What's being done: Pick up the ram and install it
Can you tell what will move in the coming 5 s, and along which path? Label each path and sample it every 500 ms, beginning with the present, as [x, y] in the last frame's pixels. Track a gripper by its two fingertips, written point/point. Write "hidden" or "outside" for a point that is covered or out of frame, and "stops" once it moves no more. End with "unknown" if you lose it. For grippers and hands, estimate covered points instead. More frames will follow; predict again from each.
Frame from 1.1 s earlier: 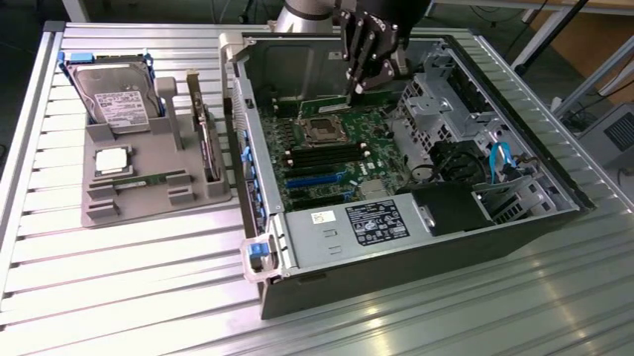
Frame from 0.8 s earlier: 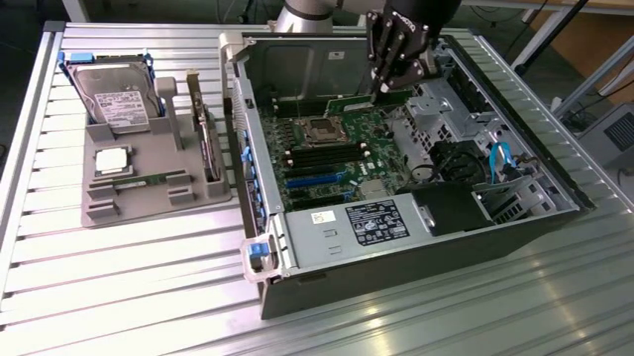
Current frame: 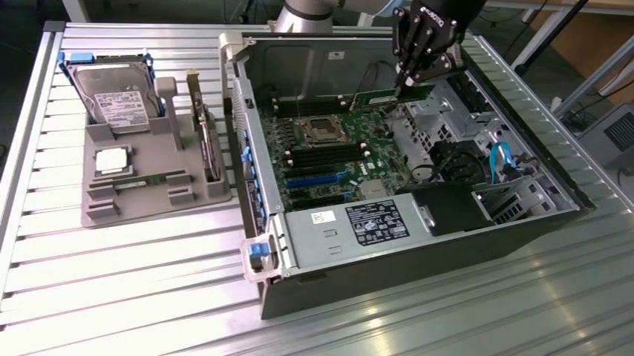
green RAM stick: [392, 97] [387, 105] [382, 112] [375, 120] [366, 126] [356, 133] [346, 139] [341, 144] [336, 148] [333, 151] [331, 152]
black robot gripper: [399, 96]/[398, 90] [394, 104]/[393, 98] [388, 112]/[387, 106] [381, 120]/[380, 114] [371, 126]/[370, 121] [361, 133]/[361, 127] [351, 139]/[351, 133] [346, 144]/[346, 138] [342, 148]/[341, 142] [338, 150]/[337, 144] [336, 151]/[335, 145]

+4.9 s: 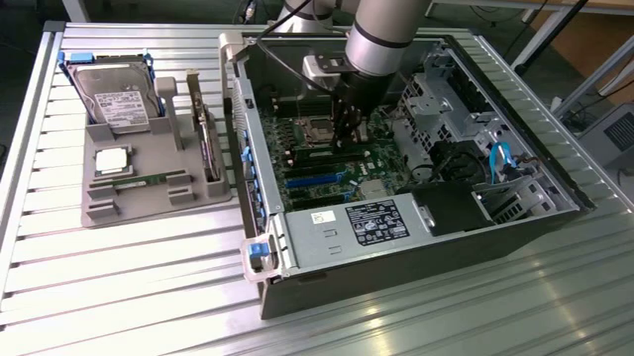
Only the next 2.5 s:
black robot gripper: [336, 151]/[335, 145] [336, 152]/[335, 146] [336, 153]/[335, 146] [337, 155]/[334, 144] [349, 148]/[346, 137] [356, 143]/[353, 133]

